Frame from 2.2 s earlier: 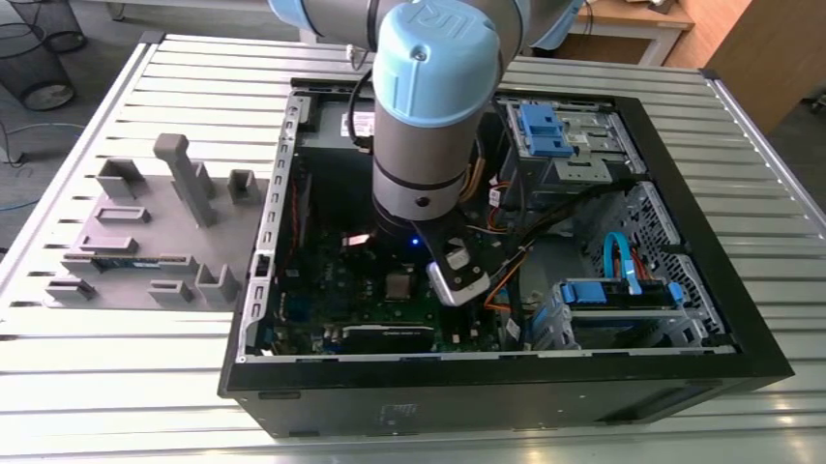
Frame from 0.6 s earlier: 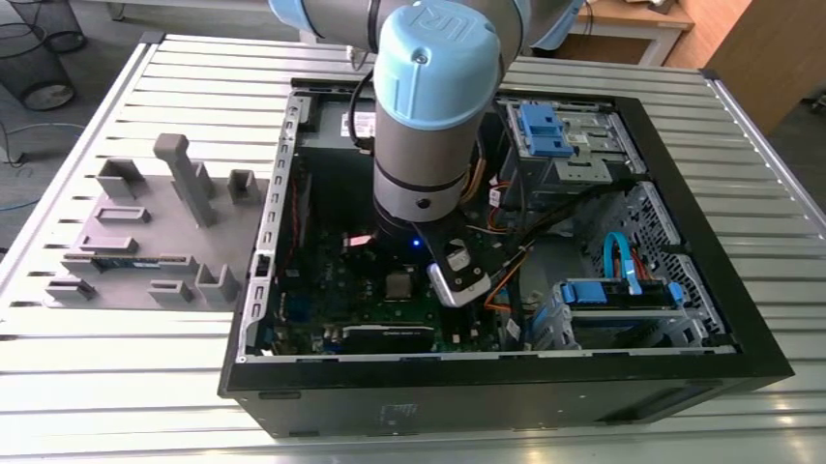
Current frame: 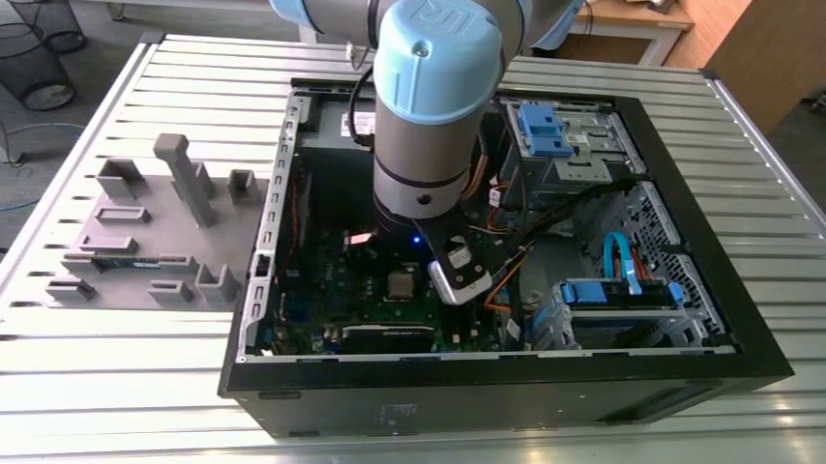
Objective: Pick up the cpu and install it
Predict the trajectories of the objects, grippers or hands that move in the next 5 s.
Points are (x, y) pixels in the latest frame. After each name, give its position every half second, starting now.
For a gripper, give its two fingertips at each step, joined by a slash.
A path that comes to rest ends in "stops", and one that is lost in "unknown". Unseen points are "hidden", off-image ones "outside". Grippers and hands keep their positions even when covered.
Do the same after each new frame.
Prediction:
gripper: (423, 289)/(390, 289) (421, 288)/(388, 289) (417, 289)/(384, 290) (417, 289)/(384, 290) (417, 287)/(384, 288) (417, 286)/(384, 287) (417, 286)/(384, 287) (407, 287)/(394, 287) stops

